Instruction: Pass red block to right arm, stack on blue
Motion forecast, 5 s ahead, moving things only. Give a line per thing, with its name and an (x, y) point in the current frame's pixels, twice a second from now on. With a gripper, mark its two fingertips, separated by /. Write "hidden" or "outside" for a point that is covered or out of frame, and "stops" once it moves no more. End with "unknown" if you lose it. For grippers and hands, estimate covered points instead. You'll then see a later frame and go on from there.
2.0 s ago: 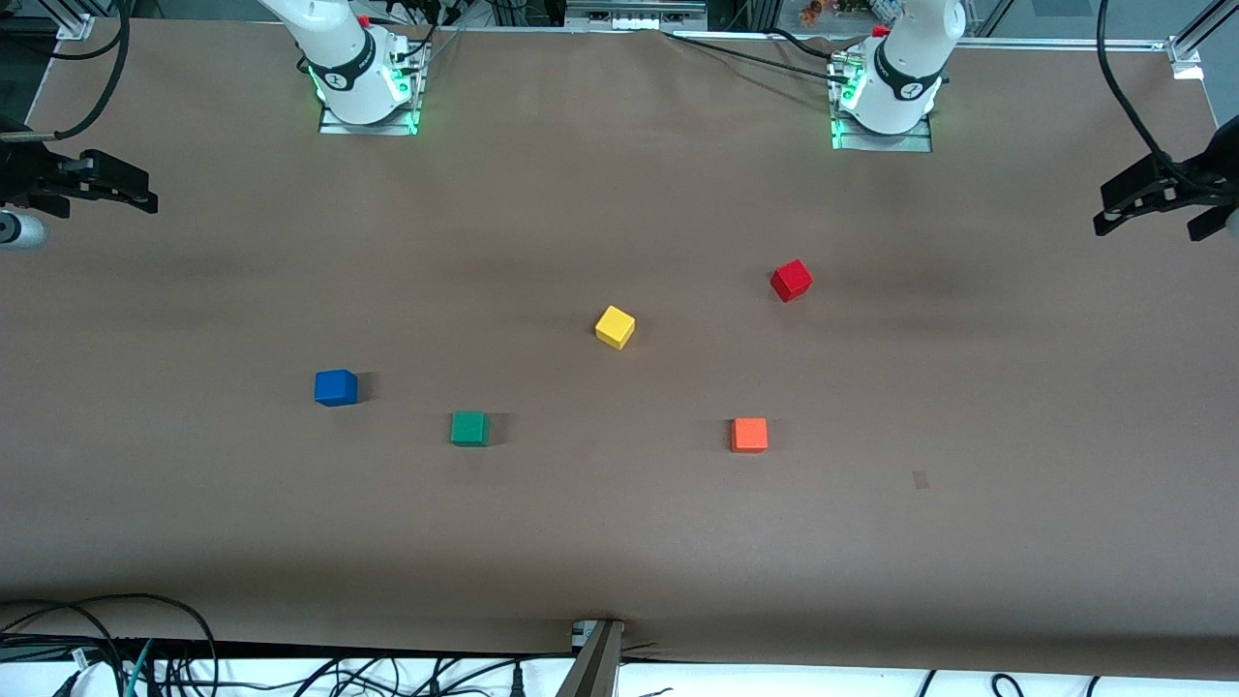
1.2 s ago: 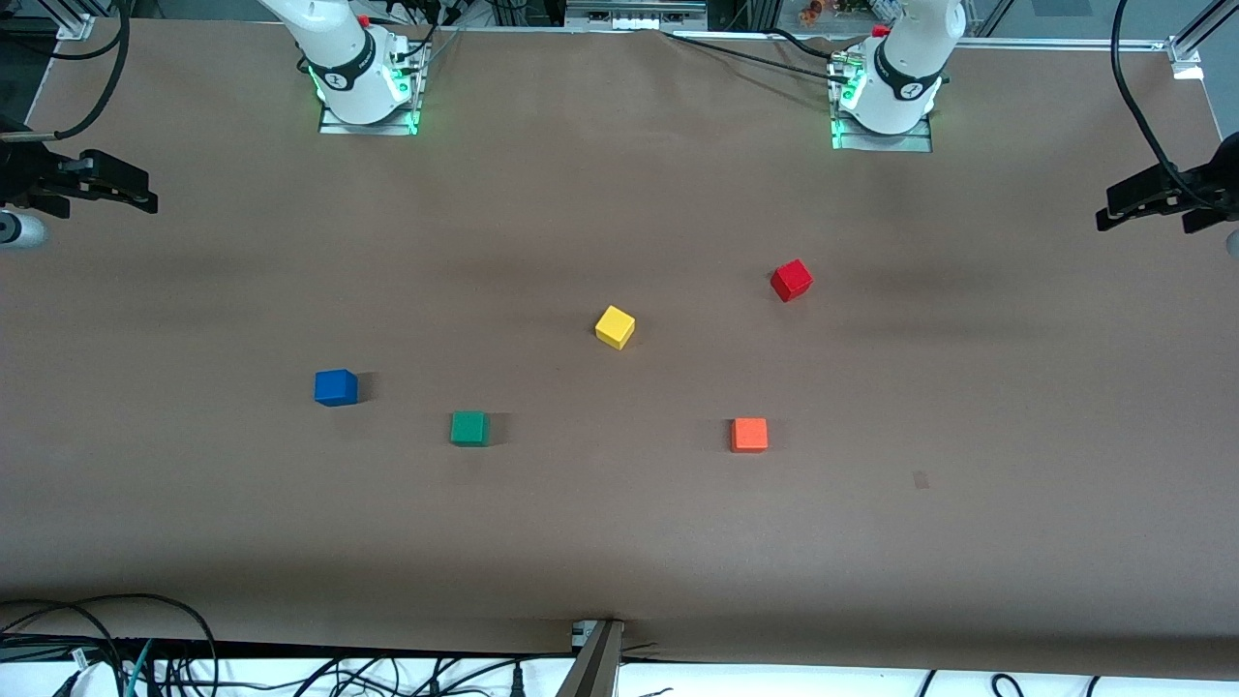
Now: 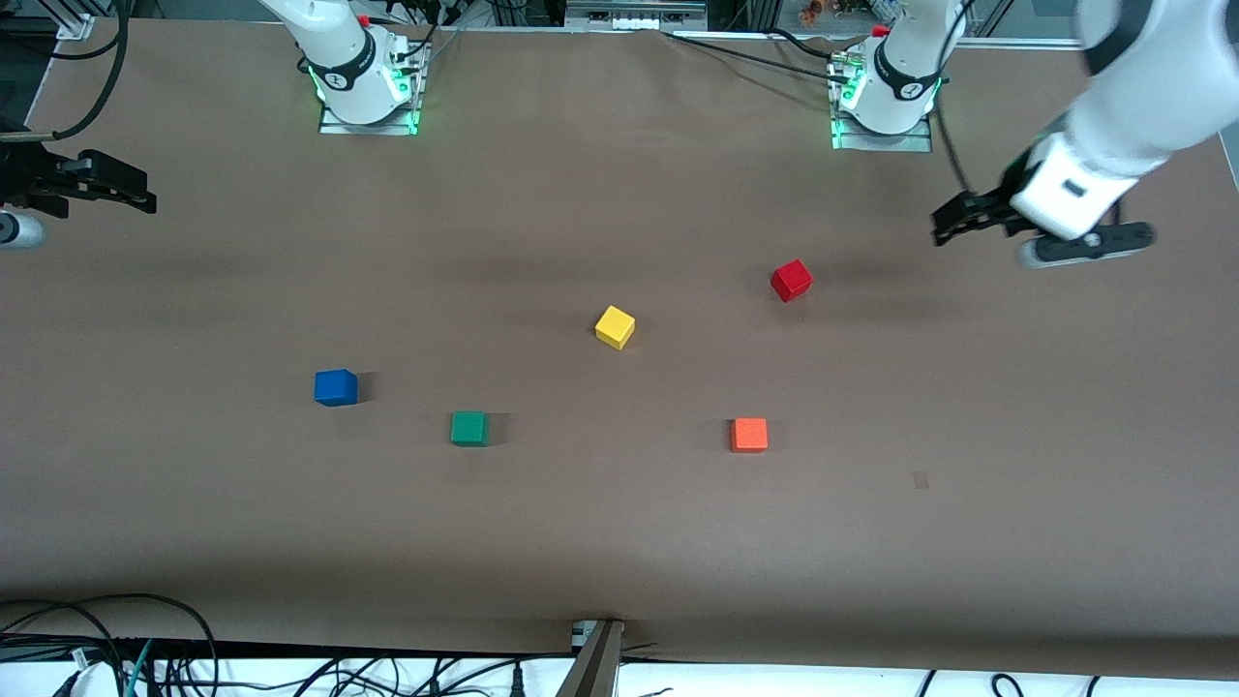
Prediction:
red block: (790, 281) (790, 281) (790, 281) (790, 281) (790, 281) hidden hidden (796, 302) (804, 319) (814, 334) (849, 340)
robot's left gripper: (935, 239)/(1000, 230) (863, 257)/(916, 235) (782, 268)/(825, 242) (781, 279)/(825, 255) (764, 285)/(807, 263) (771, 291)/(812, 268) (774, 291)/(806, 273) (782, 296)/(807, 283) (794, 321)/(823, 307) (810, 339)/(842, 327) (831, 341)/(866, 333)
robot's right gripper: (69, 210)/(150, 206) (72, 213)/(151, 209) (71, 214)/(151, 209) (72, 215)/(152, 210) (76, 218)/(155, 212) (77, 218)/(155, 213) (79, 220)/(158, 215) (82, 224)/(160, 218) (107, 233)/(180, 226) (130, 247)/(200, 238) (167, 253)/(229, 240)

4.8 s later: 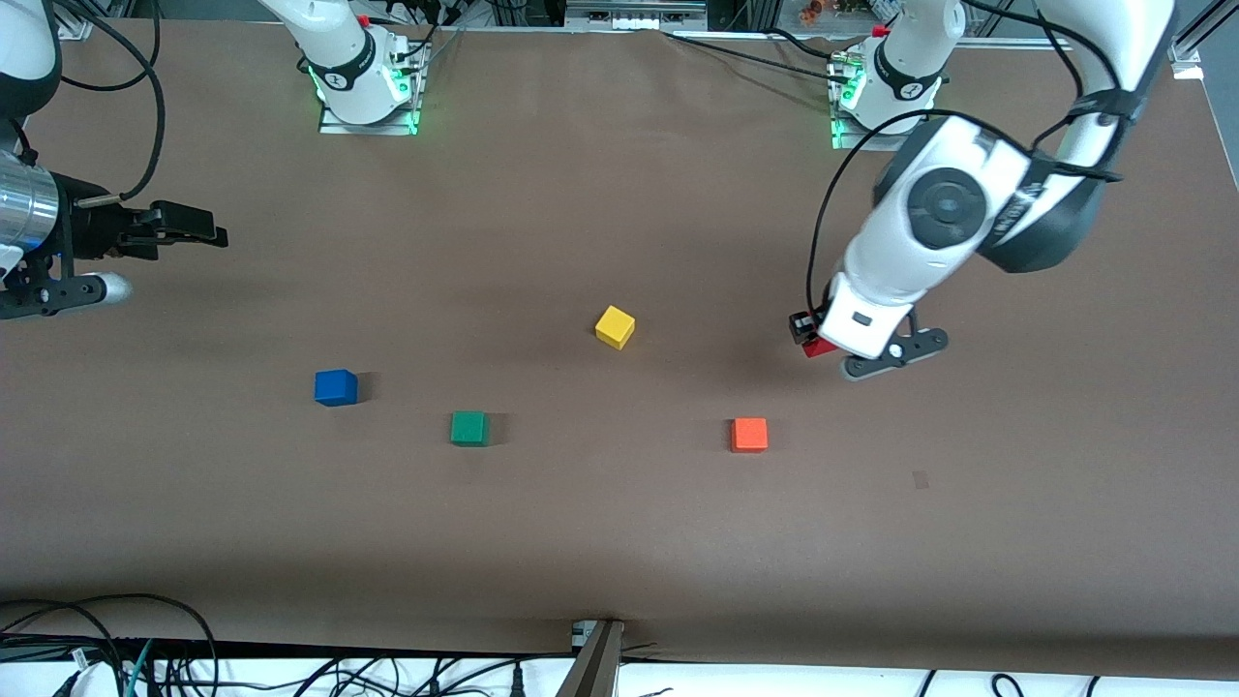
red block: (817, 337) (886, 344) (911, 359) (932, 341) (953, 316) (949, 307) (894, 311) (819, 312) (742, 312) (679, 312) (627, 312)
robot's left gripper: (805, 337)/(839, 327) (871, 342)/(908, 341) (903, 353)/(938, 369) (902, 349)/(930, 380) (937, 298)/(960, 336) (944, 287)/(957, 329) (894, 295)/(901, 336) (813, 282)/(815, 322) (742, 290)/(744, 331) (660, 297)/(663, 339) (622, 296)/(625, 337)
robot's right gripper: (157, 251)/(221, 239) (178, 256)/(238, 243) (213, 264)/(267, 248) (278, 270)/(320, 249) (333, 284)/(360, 274) (399, 290)/(426, 297) (475, 293)/(507, 306) (505, 310)/(538, 324) (519, 303)/(556, 311) (542, 296)/(581, 301) (545, 302)/(584, 307)

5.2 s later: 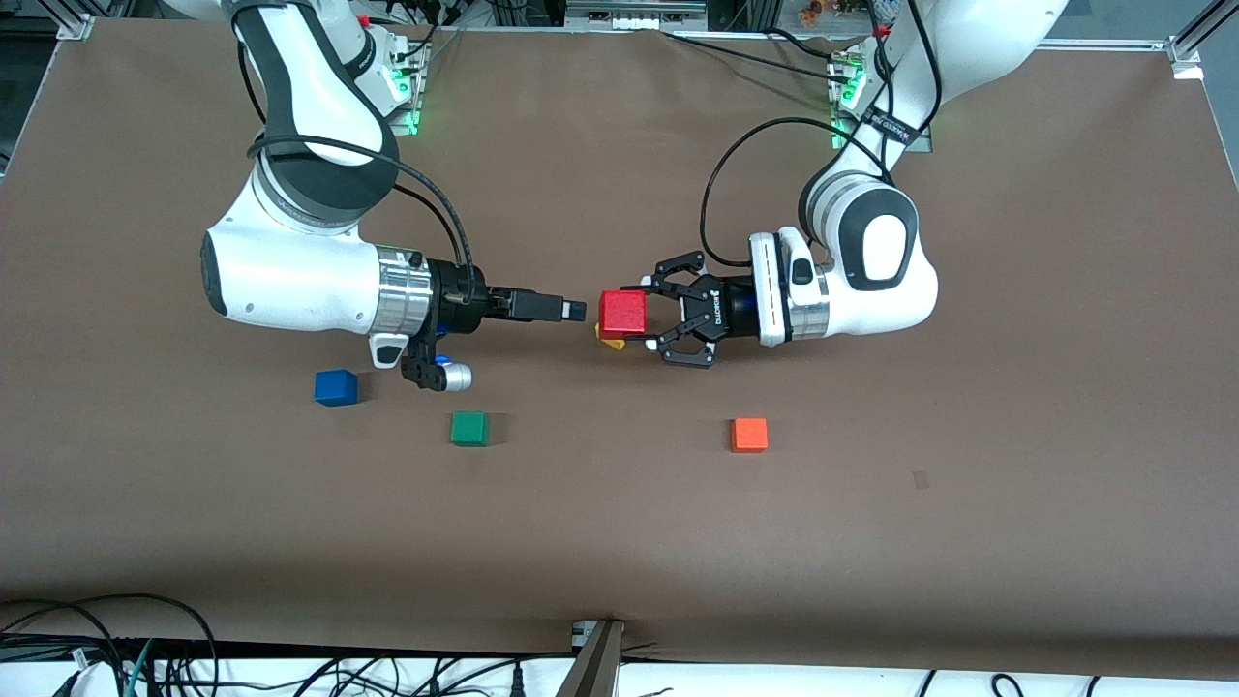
red block: (621, 314) (614, 312) (610, 310) (610, 310) (610, 310) (608, 311) (608, 312) (609, 314) (610, 315) (572, 317) (519, 319)
robot's left gripper: (619, 296)/(623, 338) (611, 295)/(615, 338) (607, 293)/(611, 336) (607, 293)/(611, 336) (606, 292)/(610, 335) (604, 293)/(609, 337) (604, 294)/(609, 338) (604, 291)/(609, 341) (616, 283)/(625, 358) (684, 315)/(701, 394) (815, 339)/(845, 413)
robot's right gripper: (544, 308)/(583, 312) (556, 315)/(590, 310) (559, 326)/(588, 317) (567, 322)/(594, 314) (573, 325)/(600, 316) (592, 325)/(614, 319) (598, 325)/(614, 320) (597, 325)/(614, 319) (596, 325)/(613, 320) (578, 329)/(594, 323) (503, 331)/(528, 322)

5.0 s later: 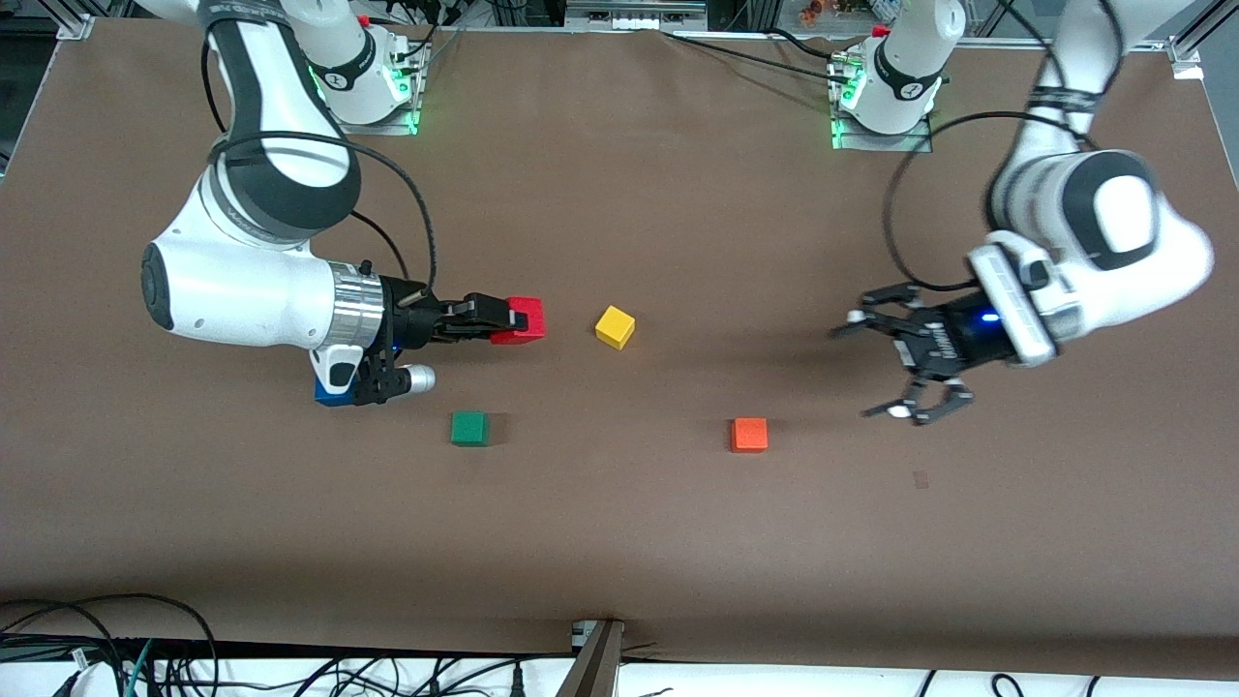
red block: (517, 319) (425, 334) (333, 348) (315, 366) (303, 379) (308, 379) (318, 377) stops
robot's left gripper: (822, 340)/(853, 413) (1010, 357)/(1052, 419) (1081, 279)/(1149, 334) (1063, 236)/(1141, 272) (1012, 200)/(1091, 215) (1039, 204)/(1114, 205) (1065, 217)/(1138, 213) (1066, 244)/(1140, 234) (1062, 284)/(1136, 272) (1081, 299)/(1154, 284) (1057, 314)/(1127, 300)
robot's right gripper: (501, 331)/(526, 323) (397, 354)/(428, 349) (311, 355)/(344, 354) (294, 371)/(327, 372) (285, 387)/(317, 387) (291, 386)/(323, 385) (304, 386)/(336, 385) stops

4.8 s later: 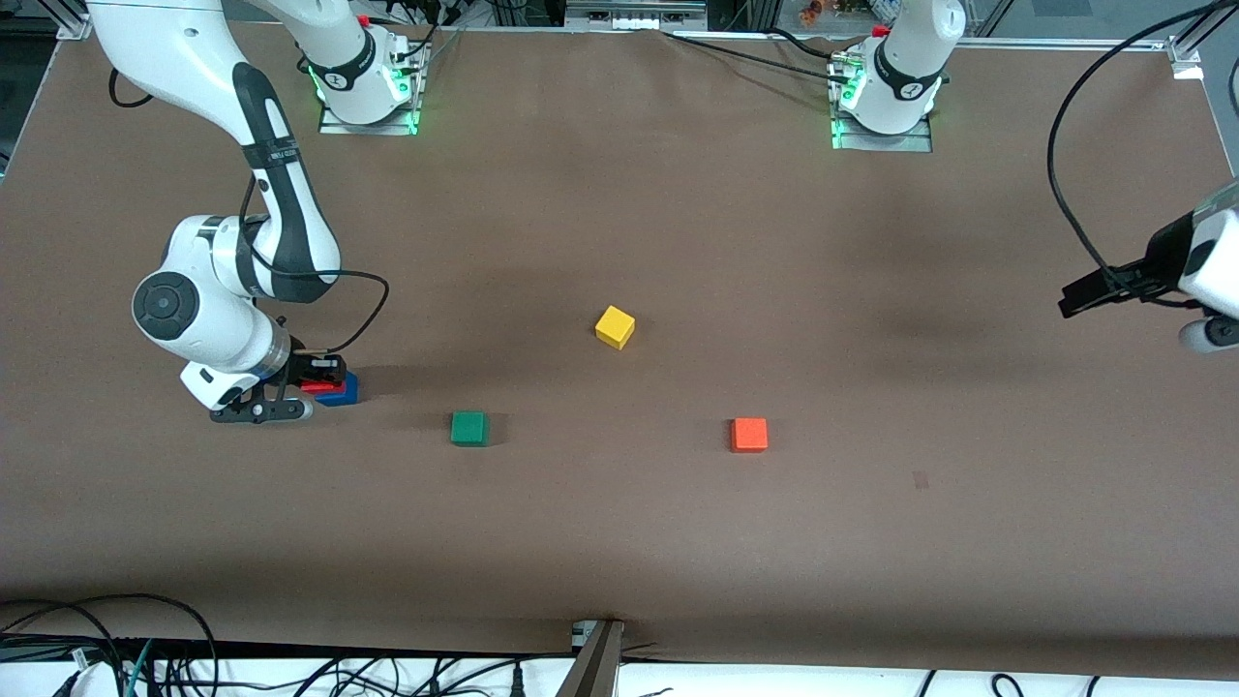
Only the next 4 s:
robot's left gripper: (1064, 309)/(1135, 295) (1067, 297)/(1139, 283) (1055, 294)/(1129, 282) (1021, 287)/(1095, 279) (1044, 289)/(1118, 283) (1057, 292)/(1131, 286) (1062, 292)/(1135, 286) (1072, 285)/(1147, 278) (1075, 273)/(1148, 265)
robot's right gripper: (302, 382)/(334, 381) (301, 383)/(333, 382) (283, 386)/(336, 384) (225, 355)/(286, 351) (135, 292)/(205, 287) (99, 270)/(177, 260) (53, 213)/(135, 204) (80, 208)/(160, 203) (76, 213)/(156, 208)

